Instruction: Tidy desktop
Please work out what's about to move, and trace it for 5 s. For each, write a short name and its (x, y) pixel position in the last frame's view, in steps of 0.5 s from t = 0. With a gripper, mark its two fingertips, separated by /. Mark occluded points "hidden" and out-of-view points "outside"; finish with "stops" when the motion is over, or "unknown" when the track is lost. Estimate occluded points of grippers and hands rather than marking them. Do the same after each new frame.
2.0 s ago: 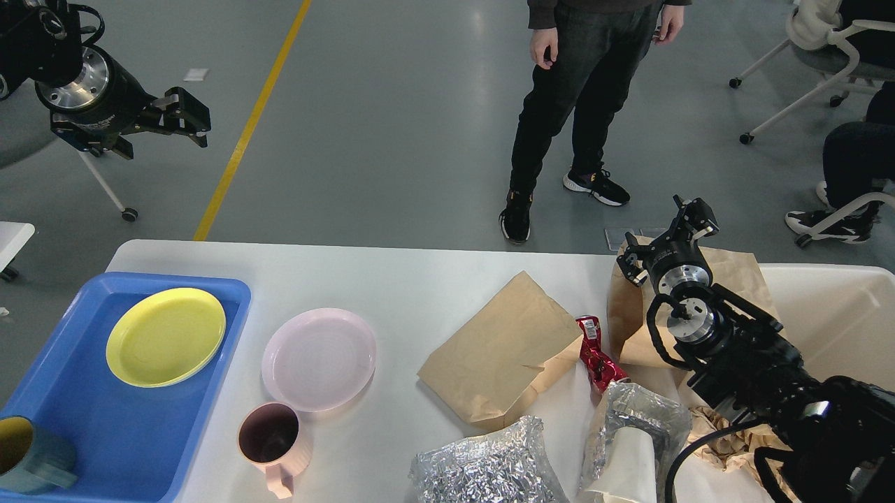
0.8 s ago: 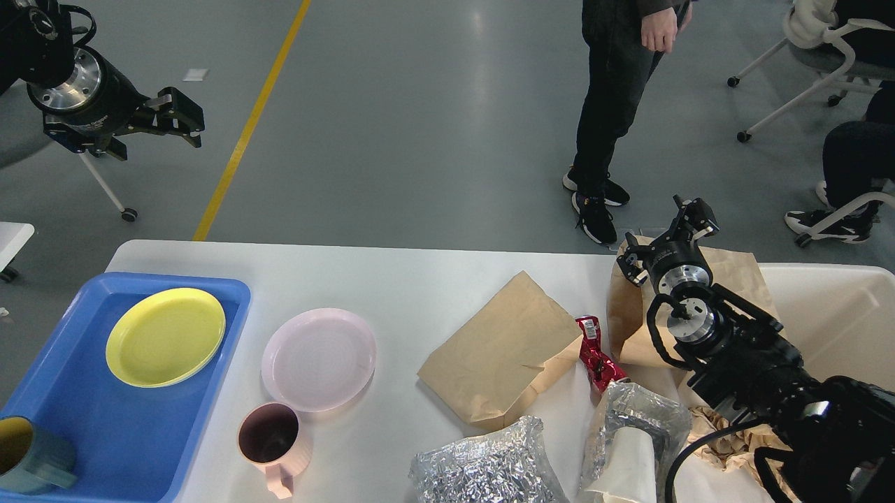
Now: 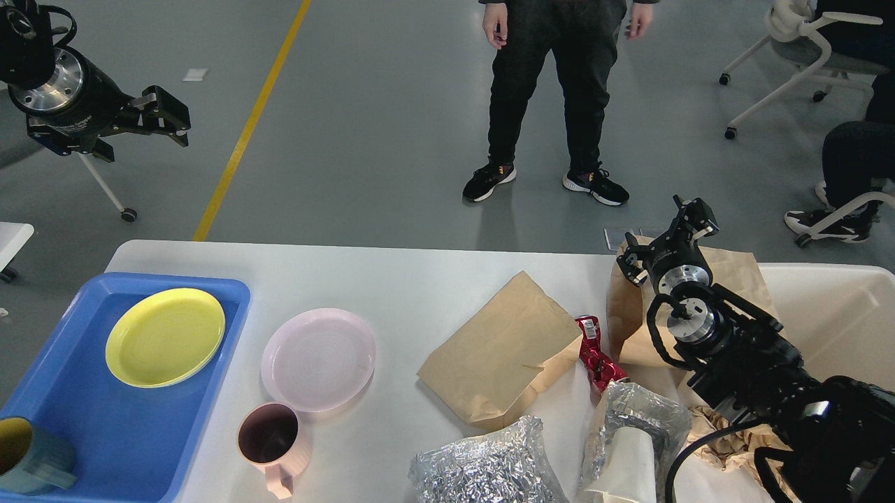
left gripper: (185, 142)/(110, 159) (172, 141)/(97, 159) (158, 144)/(83, 164) (163, 165)/(89, 186) (200, 256)/(130, 272) (201, 359)/(129, 366) (213, 391)/(140, 394) (228, 405)/(157, 405) (237, 418)/(166, 417) (235, 425)/(164, 422) (237, 427)/(165, 425)

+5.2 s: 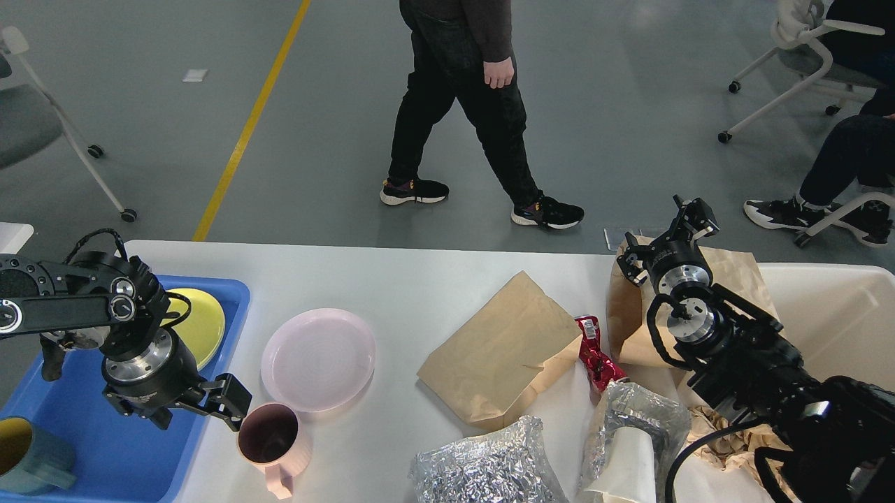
pink mug: (275, 446) (275, 446) (275, 446) (275, 446) (275, 446) (273, 453) (260, 475) (210, 461) (158, 445) (111, 434) (96, 440)
left gripper: (238, 428)/(165, 426) (263, 417)/(194, 425) (278, 425)/(212, 433) (277, 430)/(219, 438) (270, 437)/(227, 446) (252, 449)/(233, 459) (234, 458)/(222, 467) (180, 445)/(169, 454) (124, 432)/(114, 441) (73, 423)/(63, 432) (56, 430)/(47, 438)

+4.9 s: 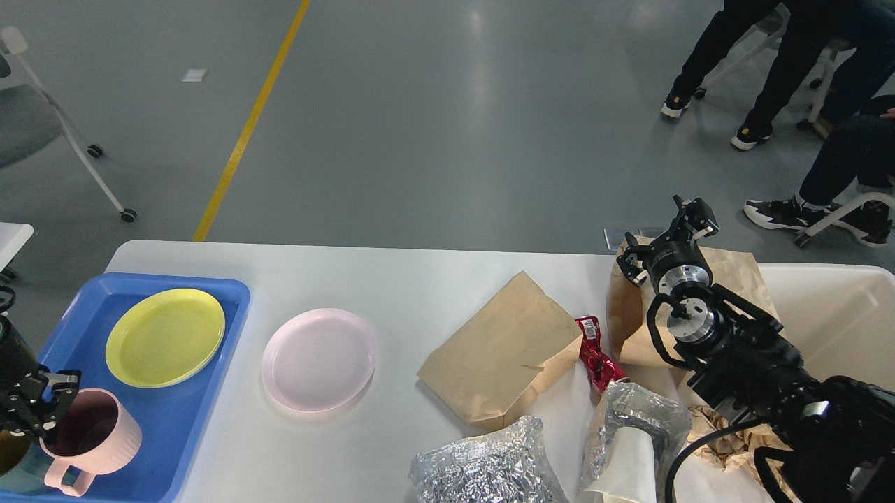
pink mug: (92, 439) (111, 443) (127, 446) stops
left gripper: (52, 429)/(42, 437) (73, 435)/(63, 443) (92, 439)/(79, 448) (99, 433)/(64, 448) (81, 403)/(24, 426) (131, 377)/(77, 397) (192, 356)/(142, 372) (246, 344)/(200, 357) (272, 370)/(224, 387) (280, 377)/(231, 398) (284, 380)/(236, 406)

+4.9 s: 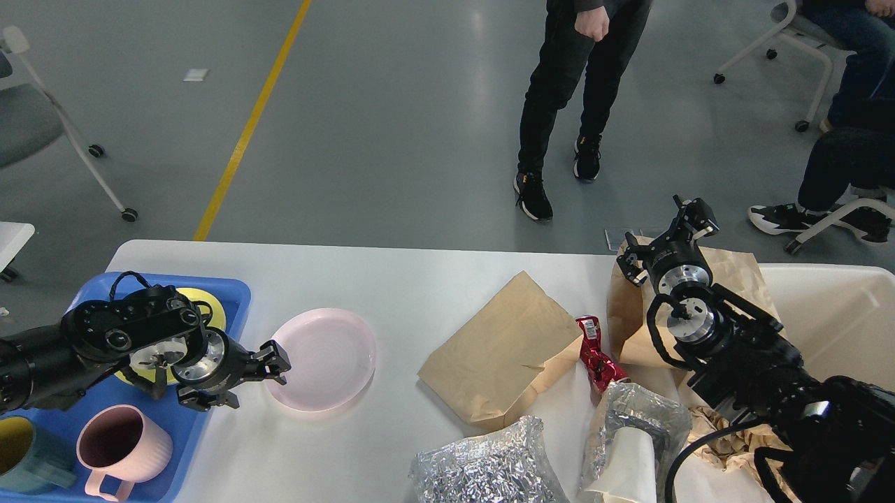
pink plate: (319, 361) (319, 361) (319, 361) (317, 363) (332, 391) (326, 391) (252, 347) (154, 327) (139, 321) stops
left gripper: (284, 380)/(235, 405) (288, 381)/(242, 411) (299, 380)/(257, 409) (288, 401)/(270, 415) (284, 409)/(277, 416) (275, 405)/(269, 413) (191, 360)/(185, 368) (89, 345)/(83, 353) (80, 346)/(74, 355) (88, 349)/(82, 357) (90, 353)/(84, 360)

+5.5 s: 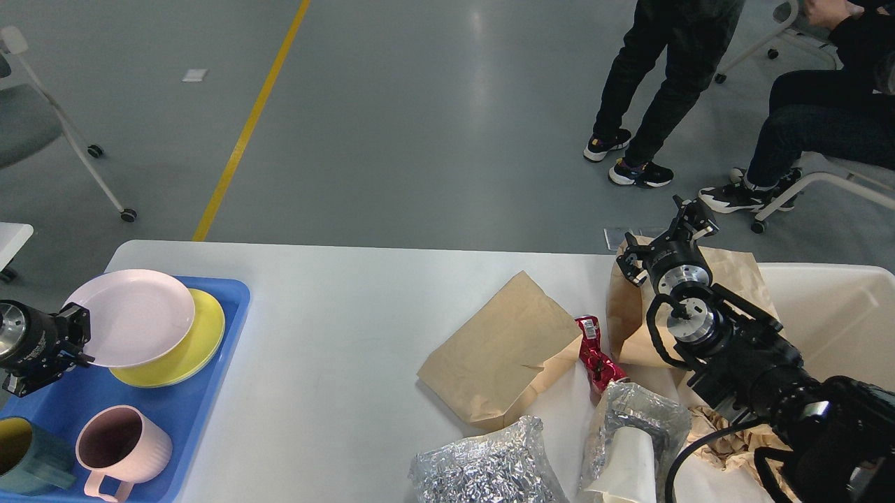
pink plate: (127, 319) (155, 330) (168, 336) stops
left gripper: (92, 356)/(85, 363) (120, 367)/(113, 374) (131, 365)/(116, 385) (108, 365)/(56, 419) outside (45, 113)/(18, 183) (33, 124)/(5, 195) (44, 150)/(25, 220) (86, 96)/(102, 167) (143, 39)/(189, 109) (166, 49)/(224, 107)

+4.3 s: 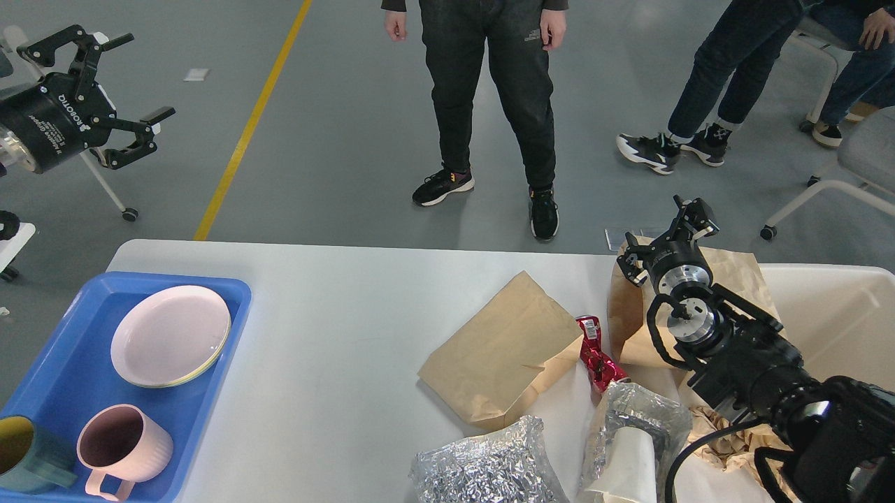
left gripper: (133, 36)/(173, 110) (158, 44)/(213, 106) (177, 60)/(230, 116) (177, 57)/(213, 116) (156, 29)/(190, 90) (176, 14)/(208, 76) (185, 45)/(214, 100) (172, 74)/(201, 122) (163, 101)/(194, 145) (173, 119)/(204, 161) (193, 120)/(224, 162)

